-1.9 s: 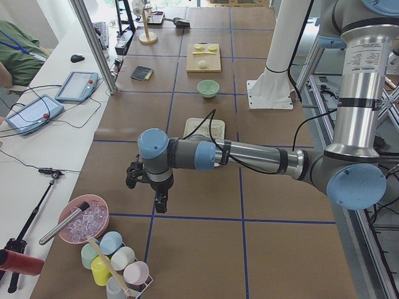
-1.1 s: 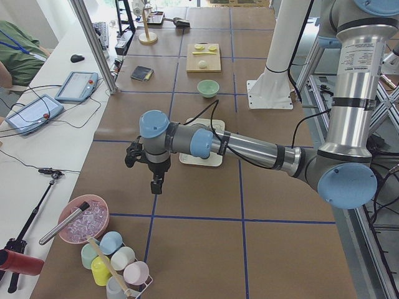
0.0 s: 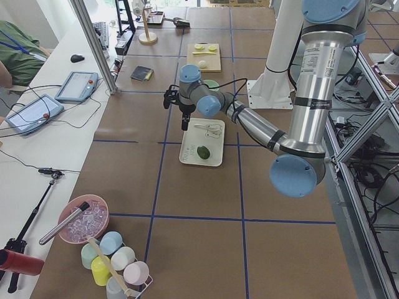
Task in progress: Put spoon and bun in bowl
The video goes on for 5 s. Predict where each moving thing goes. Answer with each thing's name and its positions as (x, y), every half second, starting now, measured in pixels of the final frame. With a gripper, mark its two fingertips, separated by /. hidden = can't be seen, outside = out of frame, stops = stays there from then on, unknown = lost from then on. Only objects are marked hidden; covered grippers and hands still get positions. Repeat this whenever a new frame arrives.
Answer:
white spoon: (207, 126) (207, 126) (207, 126) (207, 126) (207, 126) (207, 126) (207, 125) (205, 120) (203, 111) (200, 99) (198, 88)
robot's left gripper: (185, 129)/(188, 115) (193, 123)/(195, 110) (196, 127)/(198, 116) (199, 130)/(201, 120) (201, 130)/(203, 122) (202, 129)/(203, 124) (203, 127)/(203, 126) (202, 124)/(202, 123) (197, 108)/(197, 107) (194, 91)/(194, 90) (194, 88)/(194, 87)
robot's right gripper: (187, 1)/outside (185, 3)/outside (185, 4)/(187, 1) (186, 7)/(188, 4) (186, 10)/(189, 7) (187, 12)/(190, 9) (188, 17)/(190, 14) (188, 28)/(191, 24) (192, 43)/(195, 38) (199, 57)/(201, 51) (203, 63)/(205, 56)

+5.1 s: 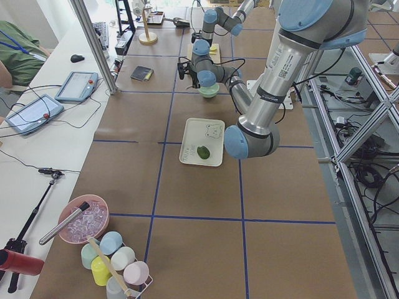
robot's left gripper: (194, 87)/(194, 86) (196, 87)/(196, 86) (199, 88)/(198, 87) (200, 87)/(199, 86) (202, 84)/(202, 83) (197, 85)/(197, 84) (197, 85)/(195, 78) (191, 88)/(188, 74) (174, 95)/(175, 81) (159, 113)/(163, 99) (147, 128)/(153, 114)
robot's right gripper: (203, 64)/(205, 57) (204, 67)/(205, 60) (204, 67)/(205, 62) (202, 65)/(203, 62) (197, 61)/(198, 57) (196, 59)/(197, 56) (195, 60)/(196, 57) (198, 66)/(200, 63) (206, 77)/(208, 75) (207, 83)/(210, 78) (204, 76)/(207, 70)

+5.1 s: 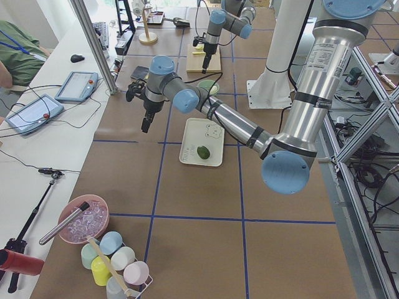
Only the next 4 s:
robot's left gripper: (146, 131)/(152, 117) (141, 154)/(150, 139) (150, 180)/(160, 164) (159, 207)/(169, 187) (172, 217)/(179, 195) (175, 218)/(181, 196) stops
robot's right gripper: (204, 74)/(207, 68) (197, 51)/(198, 44) (191, 27)/(190, 20) (192, 12)/(191, 6) (193, 4)/(192, 0) (194, 2)/outside (196, 3)/outside stops

